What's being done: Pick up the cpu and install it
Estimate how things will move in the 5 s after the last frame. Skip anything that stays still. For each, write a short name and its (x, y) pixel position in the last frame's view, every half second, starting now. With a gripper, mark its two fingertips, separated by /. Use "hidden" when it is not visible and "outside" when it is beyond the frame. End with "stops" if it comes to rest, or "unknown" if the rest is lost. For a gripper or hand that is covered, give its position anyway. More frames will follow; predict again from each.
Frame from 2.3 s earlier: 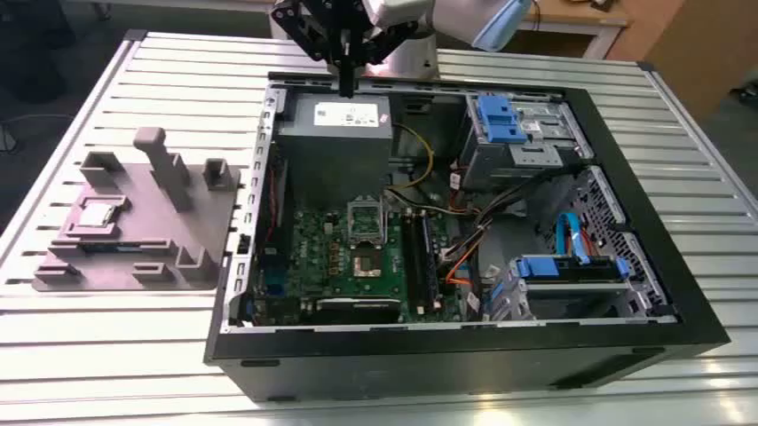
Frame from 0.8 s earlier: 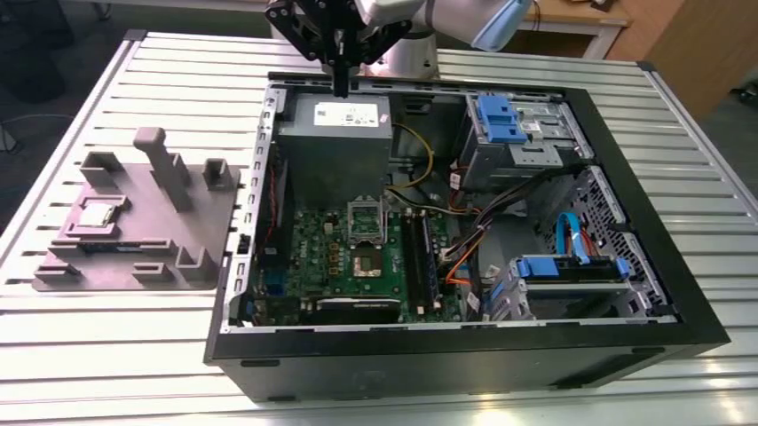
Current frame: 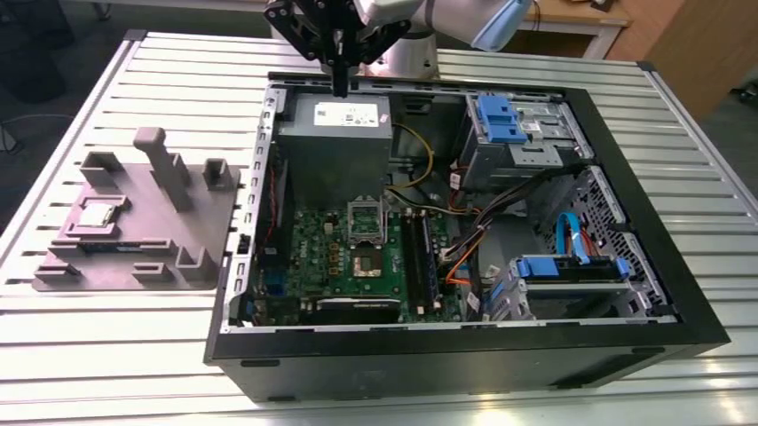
gripper: (345, 92)/(345, 92) (344, 92)/(344, 92) (336, 92)/(335, 92) (329, 92)/(329, 92) (324, 92)/(324, 92) (320, 92)/(320, 92) (317, 92)/(317, 92) (315, 92)/(315, 92) (314, 92)/(314, 92) stops

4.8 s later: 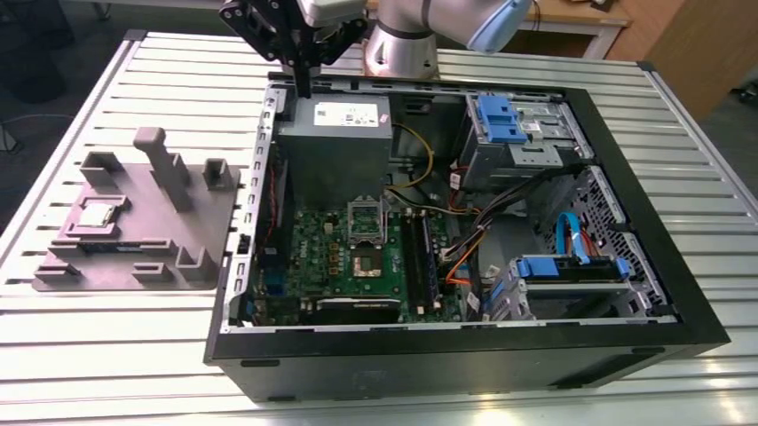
gripper: (310, 92)/(309, 92) (306, 92)/(306, 92) (302, 92)/(302, 92) (298, 92)/(298, 92) (295, 91)/(295, 91) (291, 91)/(291, 91) (287, 91)/(287, 91) (284, 91)/(284, 91) (280, 91)/(280, 91) (276, 91)/(275, 91) (271, 91)/(271, 91)

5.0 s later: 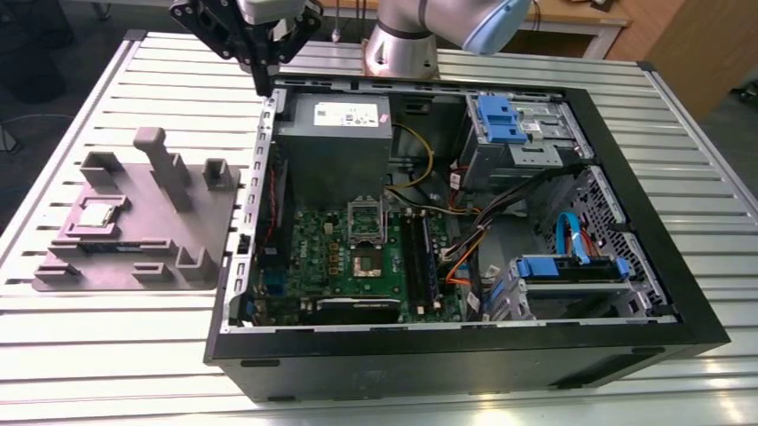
gripper: (271, 91)/(271, 91) (267, 90)/(267, 90) (263, 90)/(263, 90) (259, 90)/(259, 90) (254, 90)/(254, 90) (249, 90)/(249, 90) (243, 90)/(243, 90) (238, 90)/(238, 90) stops

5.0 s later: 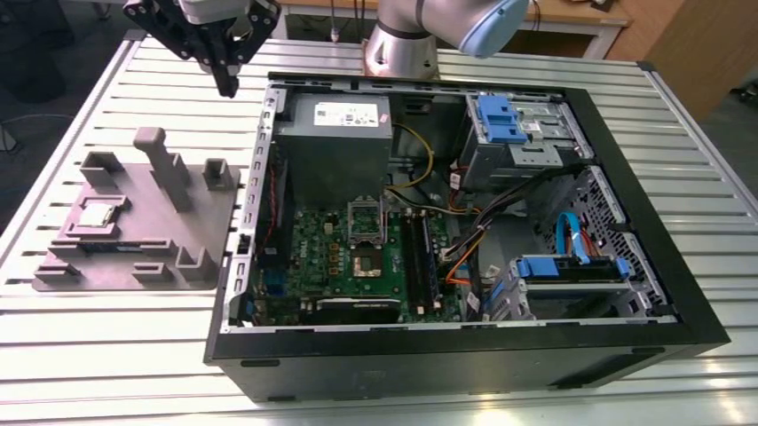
gripper: (235, 91)/(235, 91) (232, 90)/(231, 90) (226, 90)/(226, 90) (220, 90)/(220, 90) (214, 90)/(214, 90) (205, 89)/(205, 89) (196, 89)/(196, 89) stops

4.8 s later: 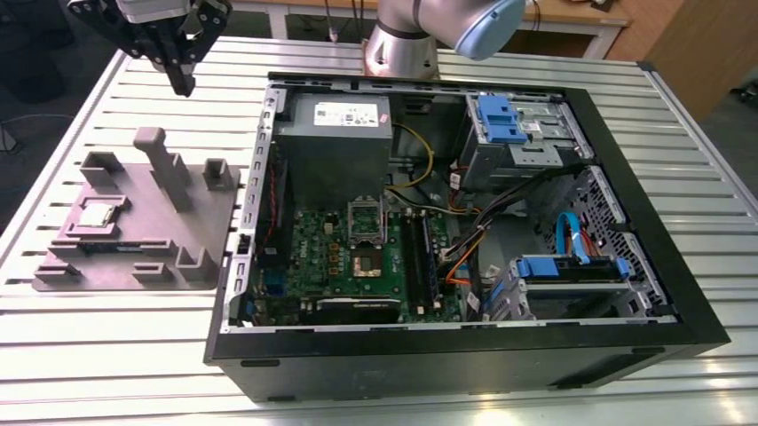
gripper: (192, 89)/(192, 89) (192, 89)/(192, 89) (191, 89)/(191, 89) (191, 89)/(191, 89) (187, 89)/(187, 89) (186, 89)/(186, 89) (183, 89)/(182, 89) (173, 89)/(172, 89) (162, 88)/(162, 88) (153, 88)/(153, 88) (143, 87)/(142, 87)

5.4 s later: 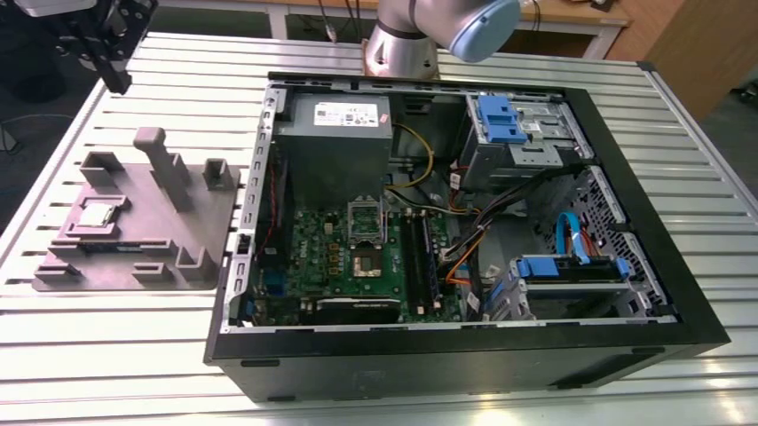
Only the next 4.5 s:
gripper: (131, 87)/(131, 87) (126, 86)/(125, 86) (125, 86)/(124, 86) (117, 86)/(117, 86) (111, 86)/(111, 86) (107, 86)/(107, 86) (103, 86)/(102, 86) (97, 85)/(97, 85) (92, 85)/(92, 85) (87, 85)/(87, 85)

